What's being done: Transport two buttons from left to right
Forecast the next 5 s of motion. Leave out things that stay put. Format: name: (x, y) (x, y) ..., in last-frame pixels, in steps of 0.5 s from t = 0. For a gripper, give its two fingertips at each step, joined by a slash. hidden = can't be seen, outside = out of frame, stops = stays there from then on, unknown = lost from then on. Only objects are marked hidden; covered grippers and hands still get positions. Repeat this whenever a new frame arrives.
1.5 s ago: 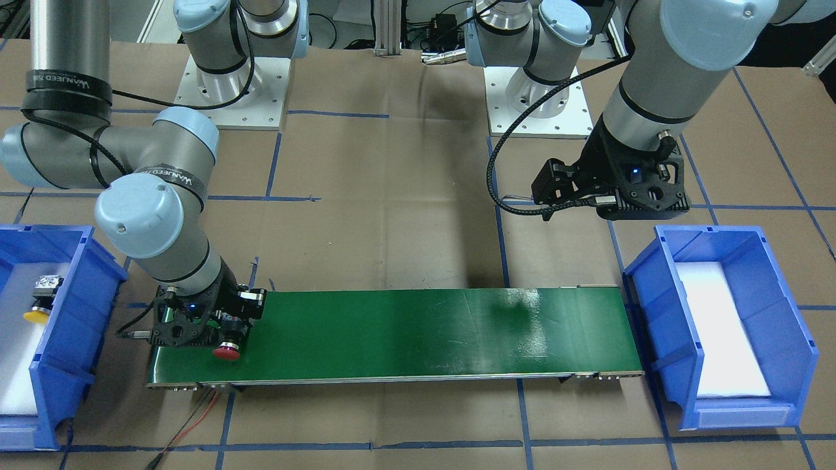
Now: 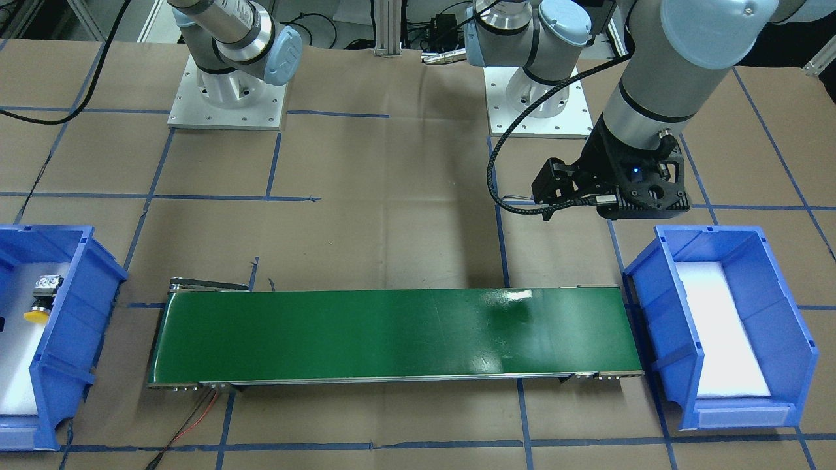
red push button: hidden (1, 362) (7, 364) (13, 367) stops
robot's right gripper: outside (15, 340)/outside (29, 345)/(5, 350) (33, 348)/(9, 353) (41, 347)/outside (21, 346)/outside (10, 292)/outside (159, 193)/(89, 184) (256, 170)/(191, 163) (257, 159)/(193, 153) (257, 160)/(193, 153)

